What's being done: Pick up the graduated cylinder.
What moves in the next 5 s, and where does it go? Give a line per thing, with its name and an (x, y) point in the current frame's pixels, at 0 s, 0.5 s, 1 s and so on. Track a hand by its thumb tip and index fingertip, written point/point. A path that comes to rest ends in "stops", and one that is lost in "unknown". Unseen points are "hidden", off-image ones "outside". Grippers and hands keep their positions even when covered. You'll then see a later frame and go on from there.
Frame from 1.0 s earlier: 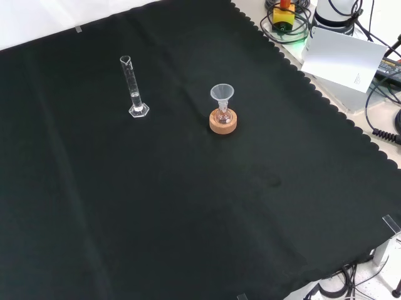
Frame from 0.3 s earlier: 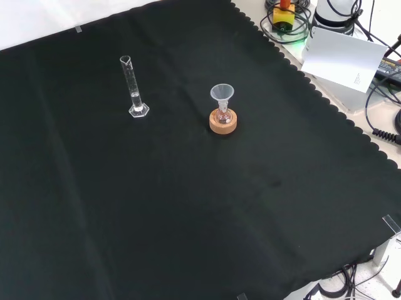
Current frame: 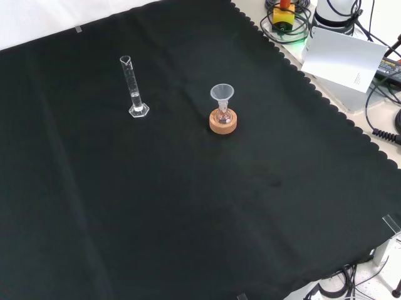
five-fingered robot hand: outside outside outside (160, 14)/(124, 8) (152, 24)/(113, 18) (143, 39)/(104, 33) (142, 57)/(102, 51) (142, 67)/(100, 61) (143, 69)/(105, 67) (144, 74)/(107, 72) (145, 79)/(110, 77)

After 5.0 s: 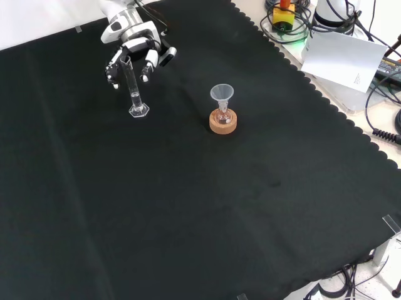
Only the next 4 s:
clear glass graduated cylinder: (133, 89) (133, 89) (133, 89) (133, 89) (133, 89) (133, 88) (132, 86) (133, 80) (134, 74)
five-fingered robot hand: (145, 79)/(110, 77) (144, 81)/(111, 80) (144, 84)/(113, 83) (143, 87)/(115, 86) (141, 85)/(114, 85) (141, 87)/(115, 86) (139, 85)/(115, 84) (140, 81)/(116, 78) (141, 76)/(118, 72)

